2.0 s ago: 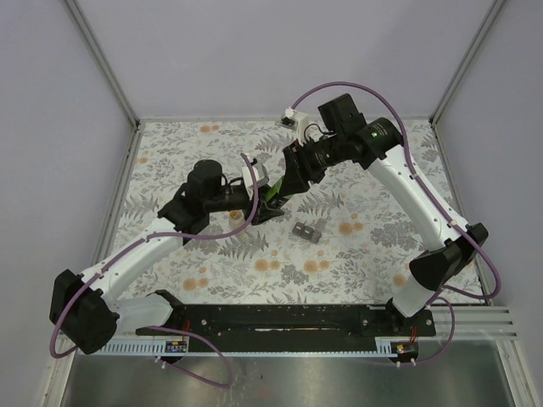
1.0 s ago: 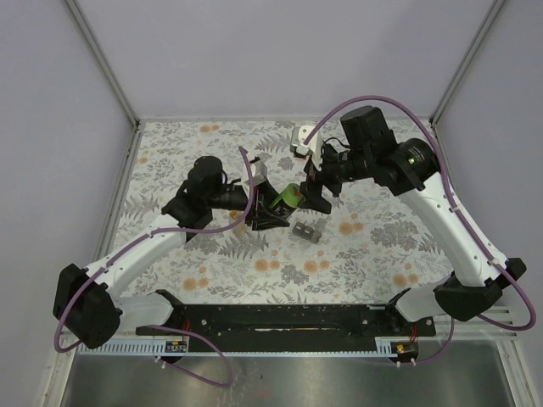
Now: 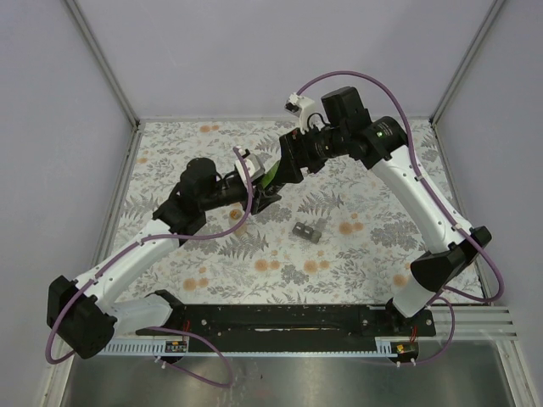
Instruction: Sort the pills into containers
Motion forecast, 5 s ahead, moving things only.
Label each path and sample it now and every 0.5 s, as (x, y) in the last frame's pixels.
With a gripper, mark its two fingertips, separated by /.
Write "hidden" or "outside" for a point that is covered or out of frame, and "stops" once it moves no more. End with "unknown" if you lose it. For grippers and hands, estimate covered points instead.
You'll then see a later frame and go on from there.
green pill bottle: (270, 177) (270, 177) (276, 186) (278, 195) (274, 187) (269, 179) (272, 183) (276, 190) (280, 200) (278, 196) (270, 185)
green bottle cap: (282, 168) (282, 168) (288, 177) (290, 186) (286, 178) (282, 170) (285, 174) (289, 180) (295, 192) (292, 188) (283, 174)
robot's left gripper: (274, 180)/(282, 196) (273, 180)/(281, 196) (280, 190)/(286, 206) (288, 206)/(289, 222) (281, 190)/(287, 206) (273, 180)/(281, 195) (272, 179)/(281, 194) (282, 195)/(287, 211) (285, 205)/(288, 221) (282, 196)/(287, 212) (271, 183)/(280, 197)
robot's right gripper: (275, 179)/(292, 166) (276, 179)/(287, 171) (283, 188)/(290, 176) (296, 206)/(298, 176) (286, 190)/(297, 165) (274, 177)/(291, 165) (276, 176)/(286, 169) (289, 193)/(292, 175) (299, 201)/(302, 169) (287, 174)/(302, 153) (277, 180)/(294, 172)

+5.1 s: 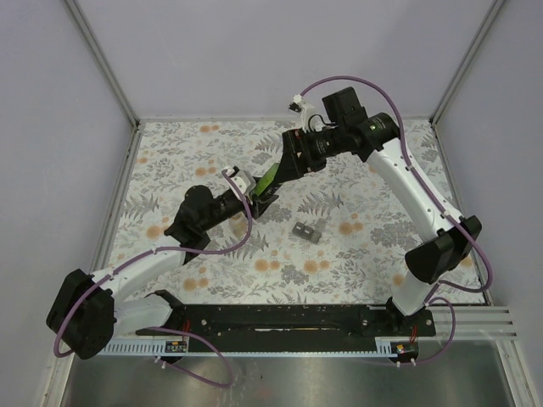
green pill bottle: (267, 181) (268, 183) (269, 184) (271, 188) (275, 195) (277, 198) (278, 198) (274, 192) (271, 187) (272, 190) (275, 194)
green bottle cap: (280, 170) (281, 171) (281, 172) (285, 177) (289, 184) (293, 189) (294, 191) (290, 182) (286, 177) (287, 179) (290, 183)
robot's left gripper: (268, 181)/(278, 194) (268, 180)/(278, 194) (269, 181)/(279, 195) (273, 187)/(282, 201) (284, 196)/(287, 212) (286, 200)/(287, 216) (285, 200)/(287, 217) (277, 187)/(284, 203) (274, 184)/(282, 200) (279, 187)/(284, 204) (283, 193)/(286, 210)
robot's right gripper: (275, 180)/(291, 174) (271, 178)/(286, 174) (272, 175)/(284, 172) (277, 179)/(285, 175) (289, 191)/(292, 178) (297, 197)/(299, 168) (293, 183)/(303, 159) (279, 184)/(294, 175) (279, 183)/(289, 178) (284, 186)/(290, 177) (292, 195)/(292, 178)

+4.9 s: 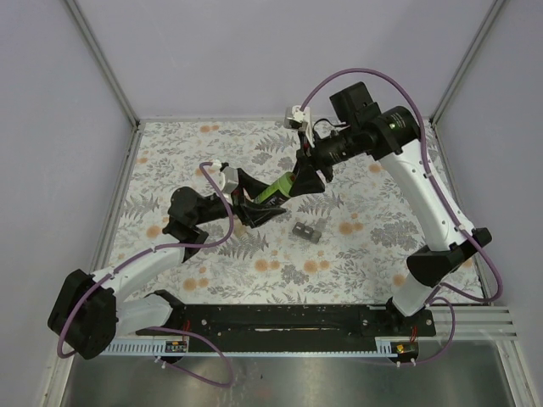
green bottle cap: (290, 182) (292, 187) (291, 193) (291, 187) (291, 186) (290, 183) (291, 181) (296, 176) (300, 168) hidden (348, 190)
robot's left gripper: (283, 192)/(286, 209) (284, 198)/(286, 214) (285, 203)/(286, 220) (283, 196)/(286, 212) (281, 193)/(286, 209) (280, 190)/(285, 206) (280, 191)/(285, 207) (282, 197)/(286, 213) (280, 200)/(282, 216) stops
robot's right gripper: (290, 192)/(292, 177) (298, 198)/(295, 173) (301, 199)/(300, 165) (294, 204)/(302, 175) (278, 179)/(292, 167) (279, 185)/(291, 176) (282, 186)/(290, 179) (290, 185)/(296, 172) (303, 171)/(312, 158) (334, 179)/(349, 172) (342, 195)/(355, 188)

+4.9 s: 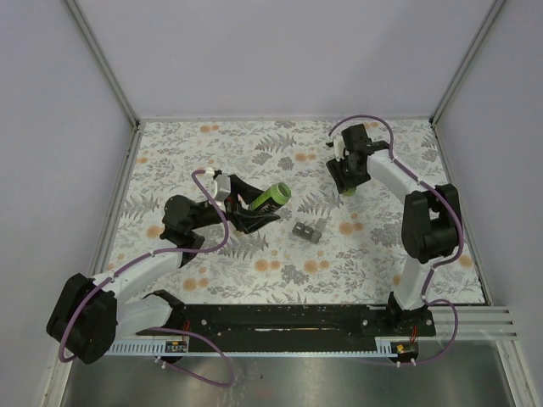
robot's right gripper: (340, 192)/(354, 185) (343, 200)/(356, 193) (343, 200)/(357, 190) (332, 176)/(349, 165) (299, 187)/(310, 173) (290, 192)/(299, 179) (289, 193)/(298, 180) (293, 195)/(305, 178) (315, 205)/(330, 191) (324, 216)/(336, 205) (322, 220)/(332, 211)

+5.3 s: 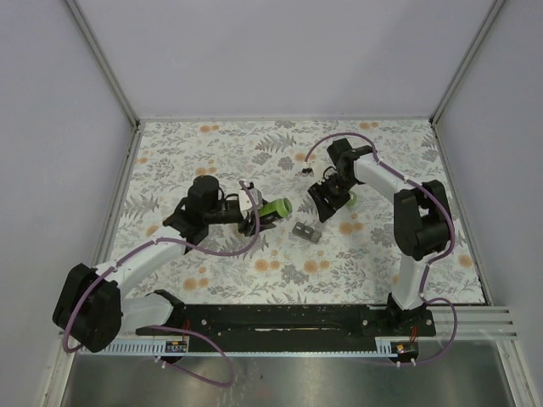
green pill bottle: (271, 211) (277, 217) (279, 218) (279, 218) (282, 222) (286, 226) (288, 229) (289, 228) (291, 228) (293, 228) (295, 228)
robot's left gripper: (274, 209)/(276, 225) (279, 214)/(281, 231) (281, 215)/(282, 231) (281, 215)/(283, 231) (281, 217)/(283, 233) (286, 226)/(287, 241) stops

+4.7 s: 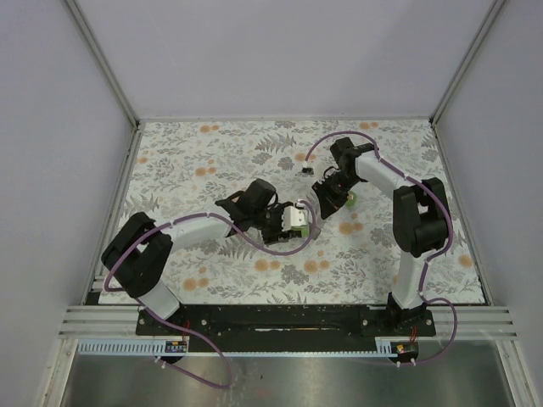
robot's left gripper: (288, 226)/(289, 241) (291, 228)/(290, 243) (293, 225)/(291, 240) (293, 225)/(291, 239) (293, 221)/(290, 236) (294, 219)/(290, 234) (293, 220)/(289, 234) (296, 216)/(291, 231) stops

